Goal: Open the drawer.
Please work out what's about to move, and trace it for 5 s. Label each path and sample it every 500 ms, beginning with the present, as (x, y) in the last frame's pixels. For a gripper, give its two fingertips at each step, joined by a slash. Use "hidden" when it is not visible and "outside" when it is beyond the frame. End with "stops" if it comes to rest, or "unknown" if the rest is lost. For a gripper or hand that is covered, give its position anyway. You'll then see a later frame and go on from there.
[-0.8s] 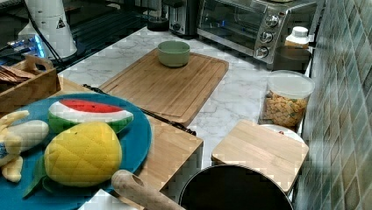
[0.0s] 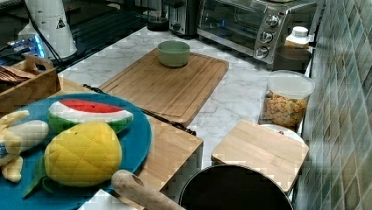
black robot gripper: outside outside (163, 29)/(191, 27) (156, 49)/(186, 44) (150, 64)/(180, 57) (143, 77)/(173, 69) (136, 90)/(166, 80) (133, 101)/(164, 92) (134, 110)/(165, 103) (128, 115)/(159, 113) (126, 116)/(157, 118)

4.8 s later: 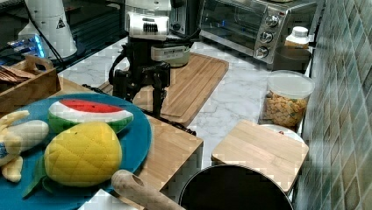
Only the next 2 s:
wooden drawer with black handle: (116, 142) (119, 140) (122, 137) (146, 117) (161, 104)
black robot gripper: (124, 118)/(156, 119) (128, 114)/(160, 116) (133, 110)/(163, 114) (158, 91)/(181, 94) (173, 79)/(191, 83)

